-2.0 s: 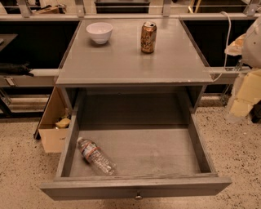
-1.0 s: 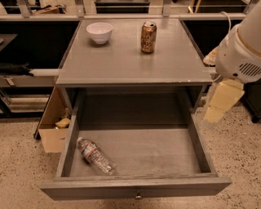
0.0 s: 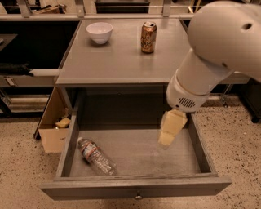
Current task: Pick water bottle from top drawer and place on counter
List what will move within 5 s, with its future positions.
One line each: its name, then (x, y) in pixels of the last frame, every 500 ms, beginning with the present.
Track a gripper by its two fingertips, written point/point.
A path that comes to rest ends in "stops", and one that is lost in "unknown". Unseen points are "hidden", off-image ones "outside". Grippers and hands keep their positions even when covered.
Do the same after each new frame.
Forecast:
robot gripper with yellow fingers: (163, 147)/(162, 131) (149, 148)/(149, 132) (135, 150)/(137, 134) (123, 152)/(126, 136) (116, 156)/(120, 138) (122, 151)/(125, 138) (127, 146)/(129, 137) (128, 144)/(130, 135) (128, 144)/(130, 135) (126, 141)/(128, 133) (123, 141)/(126, 133)

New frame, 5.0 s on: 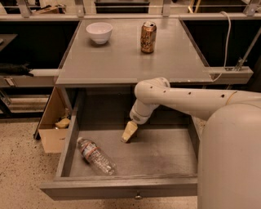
clear plastic water bottle: (97, 157) (97, 157) (97, 157) (97, 157) (97, 157) (97, 157) (97, 157) (97, 157) (97, 157) (99, 152) (104, 145)
robot gripper with yellow fingers: (123, 141)/(126, 133) (125, 138)/(128, 130) (128, 136)/(130, 128) (125, 137)/(128, 128) (114, 146)/(117, 135) (108, 148)/(113, 137) (103, 149)/(108, 138) (92, 157)/(99, 145) (88, 163)/(96, 150) (93, 160)/(100, 149) (99, 154)/(105, 142)

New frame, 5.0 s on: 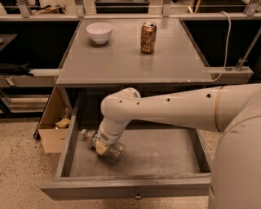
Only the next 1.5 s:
clear plastic water bottle: (104, 145) (104, 144) (106, 137) (106, 137)
robot gripper with yellow fingers: (99, 154)/(105, 142) (100, 153)/(106, 141) (102, 149)/(108, 137) (102, 149)/(108, 137)

